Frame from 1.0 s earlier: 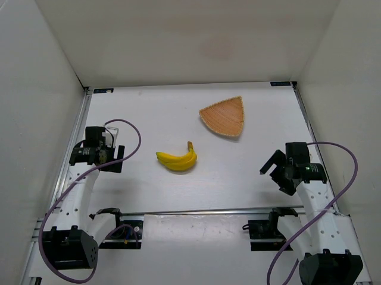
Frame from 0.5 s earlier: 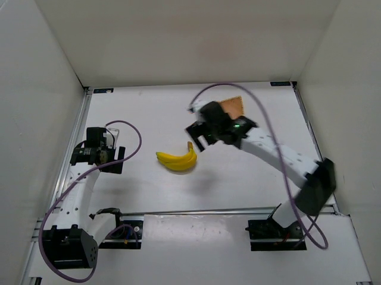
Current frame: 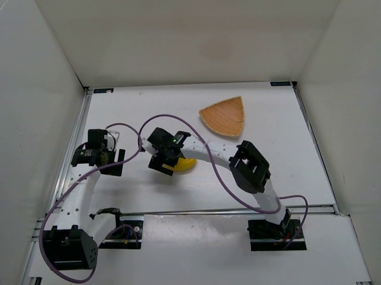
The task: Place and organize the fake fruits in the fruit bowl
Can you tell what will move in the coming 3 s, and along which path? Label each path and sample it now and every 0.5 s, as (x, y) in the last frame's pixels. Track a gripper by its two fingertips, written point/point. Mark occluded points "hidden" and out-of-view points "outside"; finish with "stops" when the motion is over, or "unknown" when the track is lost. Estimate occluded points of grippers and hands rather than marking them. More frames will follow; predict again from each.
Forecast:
yellow banana bunch: (178, 159) (188, 148) (230, 114) (225, 118) stops
right gripper: (171, 174)/(162, 159) (178, 154)/(172, 146) (219, 105)/(225, 106) (211, 108)/(230, 110) (260, 114)/(275, 125) (271, 157)/(286, 175) (272, 156)/(286, 174)

